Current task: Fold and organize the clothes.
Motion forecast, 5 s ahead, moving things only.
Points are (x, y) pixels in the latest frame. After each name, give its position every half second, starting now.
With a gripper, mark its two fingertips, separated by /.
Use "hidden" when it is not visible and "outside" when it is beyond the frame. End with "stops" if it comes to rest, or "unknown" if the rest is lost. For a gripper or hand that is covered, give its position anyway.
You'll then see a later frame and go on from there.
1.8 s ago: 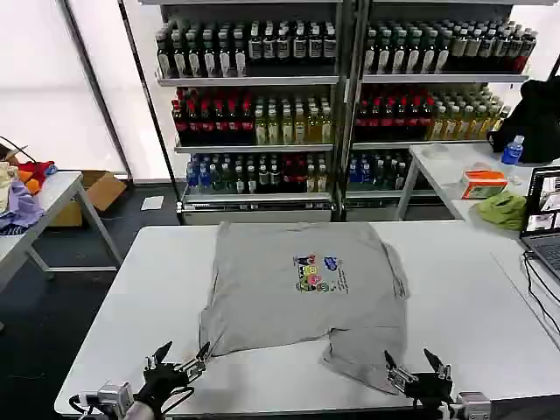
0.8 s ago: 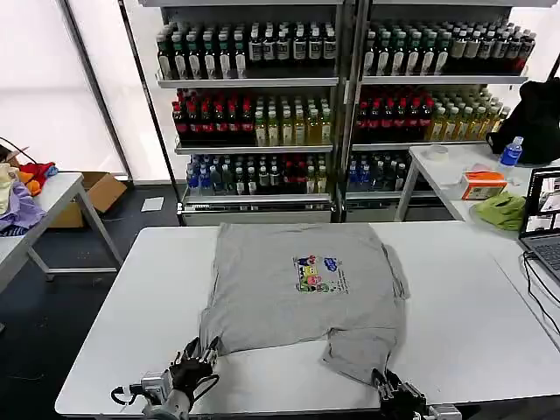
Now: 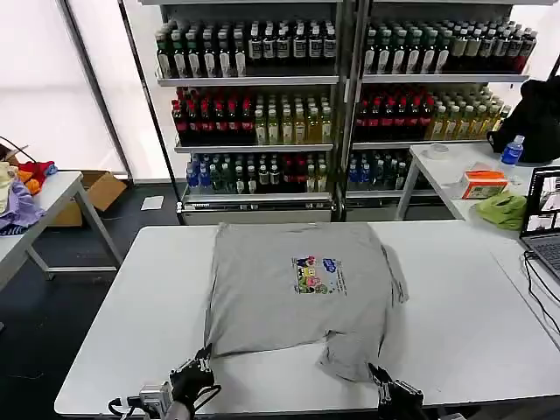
gray printed shirt: (304, 293) (293, 304) (293, 295) (292, 285) (291, 276) (291, 276) (291, 276) (292, 277) (289, 295) (285, 318) (284, 323)
robot's left gripper: (211, 345)/(211, 345) (186, 352)/(187, 352) (192, 331)/(192, 331) (202, 288)/(203, 288) (184, 280)/(210, 277) (171, 291)/(199, 288) (201, 307)/(201, 307) (203, 310)/(203, 310) (192, 328)/(192, 328) (162, 378)/(195, 374) (147, 345)/(181, 345)
robot's right gripper: (368, 367)/(368, 367) (362, 385)/(362, 385) (372, 330)/(372, 330) (373, 284)/(373, 284) (346, 263)/(373, 260) (356, 288)/(384, 285) (375, 306)/(375, 306) (372, 312)/(372, 312) (374, 332)/(374, 332) (364, 354)/(396, 349) (369, 298)/(400, 290)

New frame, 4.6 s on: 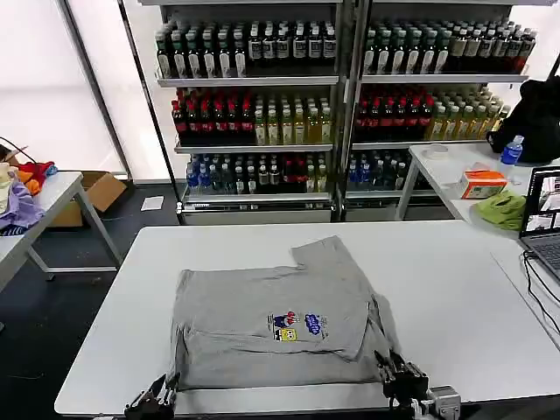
gray printed shirt: (284, 323) (284, 323) (284, 323) (284, 323) (284, 323) (284, 323) (284, 322) (283, 320) (283, 324) (284, 346) (284, 345)
robot's left gripper: (158, 378)/(192, 374) (151, 336)/(184, 337) (167, 293)/(193, 300) (171, 268)/(194, 273) (181, 273)/(203, 277) (197, 280)/(197, 280) (197, 283)/(198, 283) (191, 272)/(191, 273) (178, 273)/(179, 273) (160, 316)/(188, 324) (144, 324)/(175, 331)
robot's right gripper: (367, 347)/(399, 341) (365, 285)/(394, 277) (341, 247)/(363, 239) (331, 247)/(351, 240) (338, 248)/(338, 248) (334, 253)/(334, 253) (332, 250)/(332, 250) (335, 231)/(335, 231) (349, 249)/(349, 249) (363, 304)/(363, 304) (363, 298)/(393, 291)

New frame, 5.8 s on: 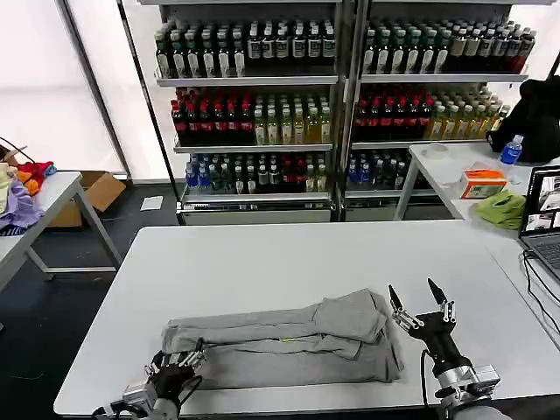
gray printed shirt: (284, 345) (287, 345) (237, 343) (186, 340) (182, 341) (208, 344) (220, 345) (222, 344) (224, 344) (226, 344) (221, 341)
robot's left gripper: (172, 344)/(198, 337) (199, 351)/(200, 351) (182, 343)/(182, 343) (85, 319)/(85, 319) (120, 290)/(121, 290) (224, 323)/(250, 329) (243, 311)/(271, 315) (182, 305)/(212, 304) (162, 338)/(193, 334) (188, 339)/(188, 339) (179, 331)/(179, 331)
robot's right gripper: (390, 284)/(423, 278) (392, 285)/(426, 279) (396, 286)/(429, 281) (387, 289)/(421, 283) (385, 298)/(419, 292) (385, 302)/(418, 296) (382, 304)/(414, 298) (380, 309)/(412, 302) (383, 306)/(415, 299) stops

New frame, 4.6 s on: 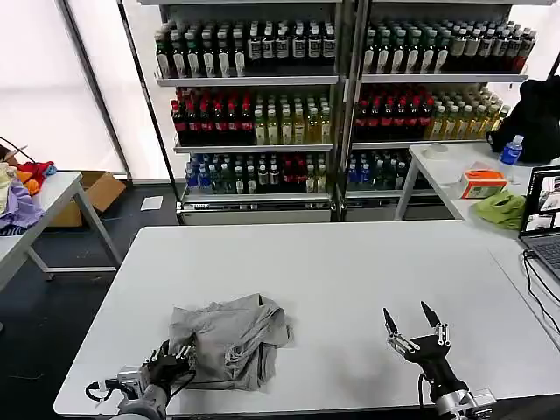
gray printed shirt: (227, 344) (220, 341) (180, 335) (122, 321) (121, 314) (173, 320) (225, 325) (225, 325) (240, 325) (277, 323) (314, 321)
robot's left gripper: (187, 339)/(187, 339) (179, 329)/(179, 329) (149, 311)/(149, 311) (59, 288)/(59, 288) (135, 277)/(136, 277) (247, 295)/(270, 288) (241, 275)/(264, 270) (166, 254)/(193, 249) (146, 255)/(174, 250) (140, 259)/(168, 253) (152, 257)/(180, 253)
robot's right gripper: (384, 308)/(416, 301) (386, 305)/(418, 300) (389, 304)/(420, 301) (385, 303)/(416, 300) (386, 300)/(418, 297) (377, 309)/(409, 305) (323, 312)/(350, 309) (266, 322)/(266, 322) (267, 314)/(267, 314) (327, 312)/(327, 312) (352, 309)/(381, 302)

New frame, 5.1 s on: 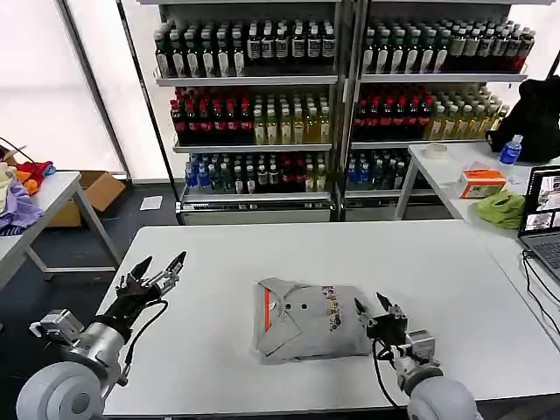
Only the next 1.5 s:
robot's left gripper: (155, 258)/(182, 253) (156, 260)/(184, 256) (160, 261)/(187, 257) (166, 274)/(194, 272)
robot's right gripper: (353, 304)/(382, 297) (327, 310)/(354, 303) (336, 285)/(366, 279) (382, 283)/(414, 278)

